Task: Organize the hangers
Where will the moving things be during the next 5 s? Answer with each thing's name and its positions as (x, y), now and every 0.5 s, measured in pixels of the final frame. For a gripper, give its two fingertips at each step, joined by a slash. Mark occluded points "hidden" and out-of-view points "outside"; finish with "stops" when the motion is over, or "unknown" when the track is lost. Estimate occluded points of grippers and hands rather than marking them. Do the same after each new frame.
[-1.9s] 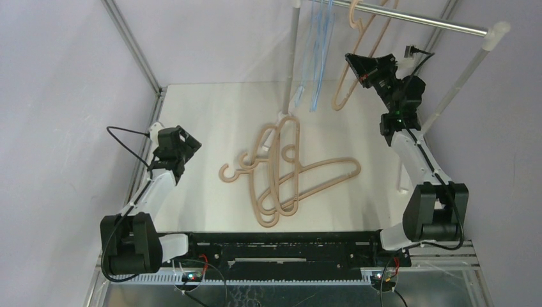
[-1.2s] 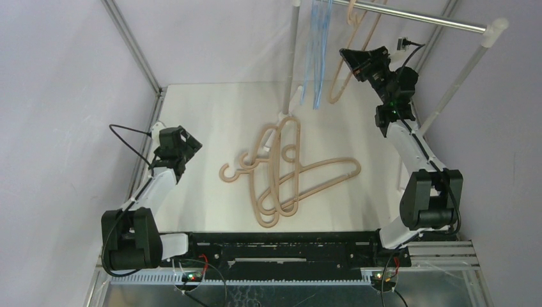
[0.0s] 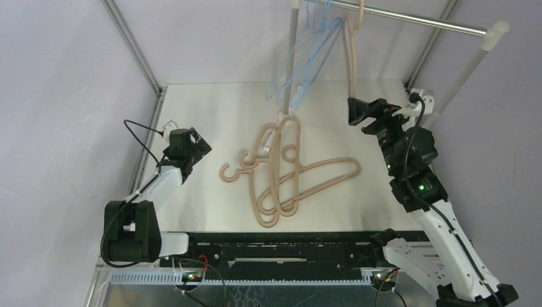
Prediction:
tan plastic hanger: (280, 165) (280, 165) (280, 165) (280, 165) (280, 165) (281, 165) (281, 157) (308, 158) (347, 156) (388, 149) (404, 118)
bunch of blue wire hangers: (308, 53) (313, 53) (317, 53) (319, 53) (319, 53) (319, 53) (320, 53) (322, 53) stops
robot's left gripper: (190, 158)/(206, 146) (194, 159)/(210, 147) (195, 160)/(212, 147) (196, 159)/(213, 147) (197, 160)/(214, 148) (198, 159)/(214, 147) (198, 159)/(214, 147) (198, 159)/(214, 147) (202, 157)/(219, 146) stops
robot's right gripper: (351, 98)/(372, 102) (318, 122)/(340, 118) (282, 175)/(299, 166) (269, 195)/(284, 187) (262, 188)/(275, 181) (270, 185)/(275, 183) (276, 181)/(278, 181) (305, 180)/(307, 180) (346, 186)/(347, 185) (379, 177)/(381, 177) (393, 149)/(394, 150)

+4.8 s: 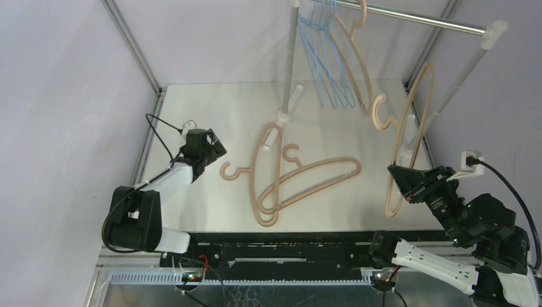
tan plastic hanger: (354, 57) (354, 57) (352, 57) (350, 57) (350, 57) (349, 57) (346, 56) (342, 53) (332, 47) (333, 51) (341, 54)
tan plastic hanger: (406, 133) (401, 87) (373, 100) (361, 106) (370, 91) (375, 72) (374, 56) (366, 48) (344, 44) (326, 45) (339, 41)
bunch of blue wire hangers: (325, 53) (324, 53) (323, 53) (321, 53) (320, 53) (319, 53) (316, 52) (313, 51) (308, 49) (306, 48) (310, 49)
robot's right gripper: (392, 165)/(393, 165) (371, 121)/(373, 121) (354, 130)/(356, 131) (349, 135)/(351, 136) (353, 115)/(354, 116) (363, 91)/(364, 92) (365, 73)/(366, 74) (363, 65)/(363, 66) (333, 60)/(333, 61) (319, 58)/(320, 59) (323, 72)/(329, 78)

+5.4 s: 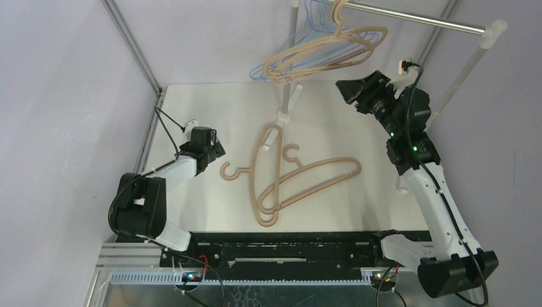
tan plastic hanger: (324, 52) (327, 51) (332, 53) (333, 53) (333, 54) (333, 54) (335, 54) (338, 54) stops
tan plastic hanger: (328, 47) (341, 49) (335, 51) (335, 52) (335, 53) (337, 53) (338, 53) (341, 54) stops
tan plastic hanger: (261, 173) (261, 173) (261, 173) (261, 173) (261, 173) (262, 170) (274, 163) (315, 164) (340, 156) (360, 141) (369, 125)
tan plastic hanger: (306, 178) (306, 178) (306, 178) (306, 178) (306, 178) (314, 174) (320, 170) stops
bunch of blue wire hangers: (312, 47) (312, 49) (311, 51) (311, 51) (313, 52) (315, 52) (317, 53) (318, 53) stops
robot's right gripper: (337, 82)/(348, 87) (302, 150)/(316, 148) (261, 194)/(273, 187) (241, 186)/(254, 180) (247, 193)/(259, 187) (255, 188)/(255, 188) (271, 179)/(271, 179) (309, 183)/(309, 183) (332, 175)/(332, 175) (350, 162)/(350, 162) (356, 142)/(356, 142)

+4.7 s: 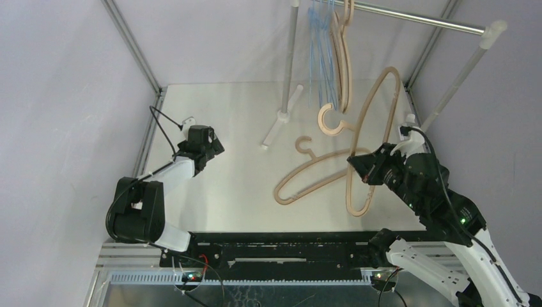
tan plastic hanger: (340, 54) (340, 54) (340, 54) (340, 54) (340, 54) (340, 53) (339, 52) (337, 51) (329, 52) stops
tan plastic hanger: (345, 54) (345, 54) (346, 54) (346, 54) (346, 53) (346, 52) (344, 52) (342, 51) (334, 50) stops
tan plastic hanger: (367, 137) (371, 118) (374, 100) (376, 82) (378, 64) (377, 52) (372, 49) (368, 46) (365, 46) (358, 50) (349, 53)
bunch of blue wire hangers: (321, 53) (322, 53) (322, 53) (322, 52) (322, 51) (322, 51) (322, 50) (322, 50) (312, 49) stops
robot's right gripper: (352, 158)/(352, 158) (354, 137)/(354, 137) (361, 120)/(361, 120) (371, 92)/(371, 92) (373, 73)/(373, 73) (374, 62)/(374, 62) (377, 55)/(377, 55) (361, 55)/(361, 55) (350, 55)/(351, 57) (355, 76)/(363, 82) (331, 120)/(347, 119)

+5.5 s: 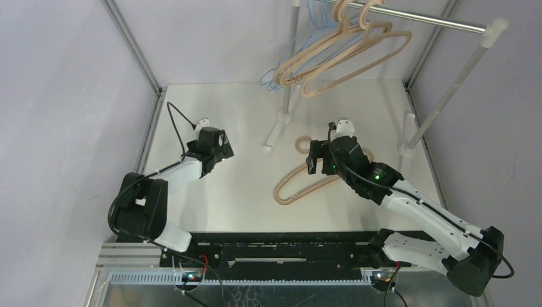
tan plastic hanger: (329, 52) (331, 53) (332, 54) (334, 54) (336, 54) (338, 54) stops
tan plastic hanger: (336, 49) (338, 52) (337, 53) (339, 53) (341, 54) (345, 54) stops
tan plastic hanger: (320, 170) (320, 170) (320, 170) (320, 170) (319, 170) (319, 169) (319, 169) (322, 170) (329, 174) (340, 172) (369, 153)
bunch of blue wire hangers: (311, 48) (311, 51) (314, 52) (317, 53) (319, 53) stops
robot's left gripper: (206, 157)/(227, 150) (213, 157)/(234, 151) (215, 156)/(237, 151) (218, 162)/(239, 158) (219, 162)/(240, 158) (218, 160)/(240, 156) (217, 157)/(238, 154) (217, 158)/(238, 154) (219, 162)/(240, 158) (226, 163)/(248, 162) (230, 158)/(251, 157)
robot's right gripper: (309, 160)/(333, 157) (302, 166)/(324, 170) (286, 157)/(301, 169) (282, 162)/(296, 175) (285, 164)/(298, 177) (284, 163)/(296, 177) (292, 171)/(297, 176) (298, 175)/(298, 175) (306, 191)/(306, 191) (321, 193)/(321, 193) (345, 180)/(345, 180)

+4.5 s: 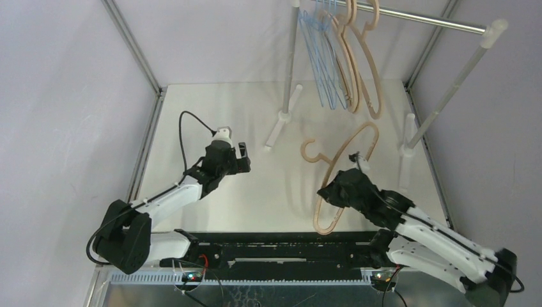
tan plastic hanger: (341, 171) (370, 152) (380, 148) (386, 127) (389, 101) (391, 73) (398, 59) (401, 53) (398, 57) (395, 63) (395, 65)
robot's right gripper: (322, 193)/(322, 193) (347, 179)/(347, 179) (356, 179)/(356, 179) (356, 155)/(356, 155) (364, 124)/(364, 124) (372, 95)/(372, 95) (385, 75)/(385, 75) (386, 70)/(386, 70) (385, 70)/(384, 81) (380, 91)/(395, 97) (313, 143)/(333, 134)

